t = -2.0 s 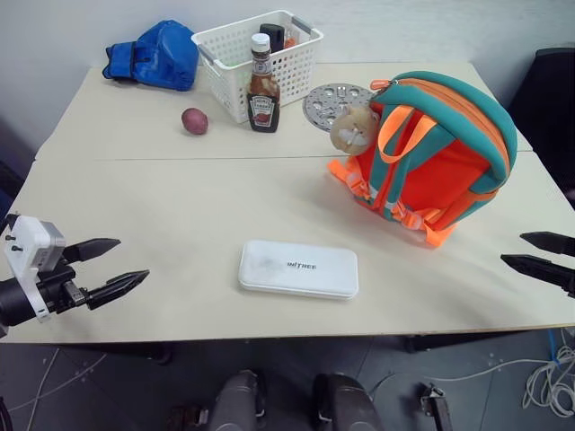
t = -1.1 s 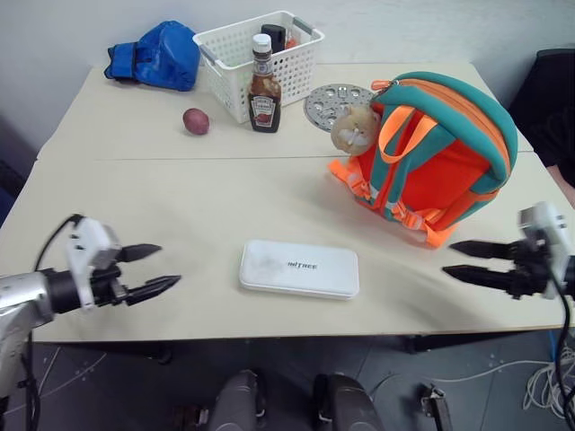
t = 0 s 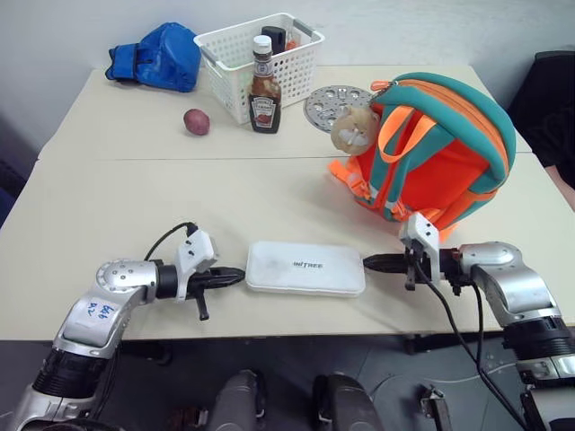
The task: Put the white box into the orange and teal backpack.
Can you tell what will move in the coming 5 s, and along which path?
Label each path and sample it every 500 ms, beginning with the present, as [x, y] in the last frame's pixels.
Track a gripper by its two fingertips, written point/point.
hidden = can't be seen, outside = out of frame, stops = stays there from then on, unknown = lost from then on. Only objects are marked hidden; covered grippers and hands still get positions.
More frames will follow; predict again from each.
white Unitree box: [305, 268] [307, 268] [306, 268] [304, 268] [303, 263] [301, 256] [278, 231] [224, 200] [216, 190] [198, 172] [199, 156]
orange and teal backpack: [433, 154] [433, 154] [433, 154] [433, 154] [433, 154] [433, 154] [433, 154] [431, 152] [423, 149] [420, 165] [412, 184]
plush hamster zipper charm: [355, 130] [355, 130] [355, 130] [355, 130] [355, 130] [355, 130] [355, 130] [354, 128] [349, 127] [344, 158] [335, 193]
left gripper: [245, 273]/[245, 276] [238, 273]/[243, 276] [225, 268]/[237, 273] [257, 269]/[269, 263] [275, 262]/[285, 258] [274, 258]/[282, 254] [247, 237]/[253, 232] [202, 215]/[206, 208] [196, 206]/[200, 199] [180, 188]/[183, 181] [180, 169]/[182, 165]
right gripper: [363, 260]/[363, 263] [364, 261]/[364, 264] [364, 264]/[364, 267] [362, 271]/[362, 275] [362, 275]/[362, 278] [364, 274]/[364, 277] [379, 246]/[372, 249] [409, 179]/[379, 188] [380, 164]/[345, 171] [390, 192]/[363, 208] [402, 222]/[383, 247]

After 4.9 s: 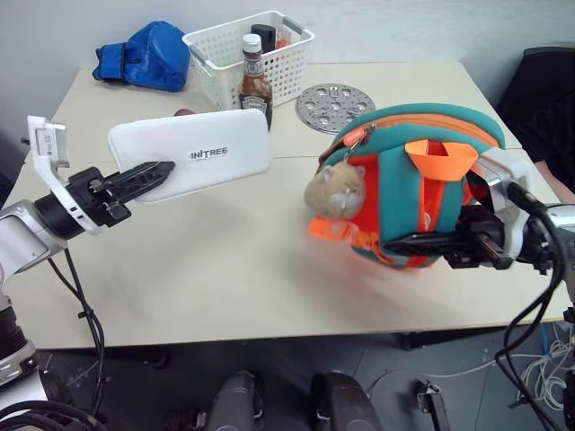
white Unitree box: [190, 155] [233, 161] [276, 166] [314, 175] hidden hidden hidden hidden hidden hidden hidden
orange and teal backpack: [412, 182] [411, 190] [410, 198] [407, 197] [408, 200] [398, 198] [385, 196] [385, 194] [382, 195] [379, 196] [374, 198]
plush hamster zipper charm: [335, 191] [334, 198] [333, 205] [316, 201] [314, 208] [312, 213] [310, 217] [288, 197] [271, 179] [254, 161] [257, 216]
left gripper: [172, 171]/[175, 163] [208, 163]/[212, 171] [243, 154]/[248, 178] [285, 160]/[288, 182] [337, 186]/[338, 204] [320, 176]/[322, 208] [285, 155]/[288, 207] [273, 153]/[275, 195] [260, 151]/[262, 180] [246, 148]/[249, 164] [246, 205]/[250, 220]
right gripper: [402, 221]/[383, 246] [402, 226]/[385, 251] [403, 231]/[388, 257] [392, 232]/[376, 258] [386, 238]/[369, 263] [374, 235]/[358, 258] [361, 230]/[344, 251] [363, 228]/[346, 249] [366, 227]/[350, 249] [369, 226]/[353, 249] [379, 230]/[362, 252]

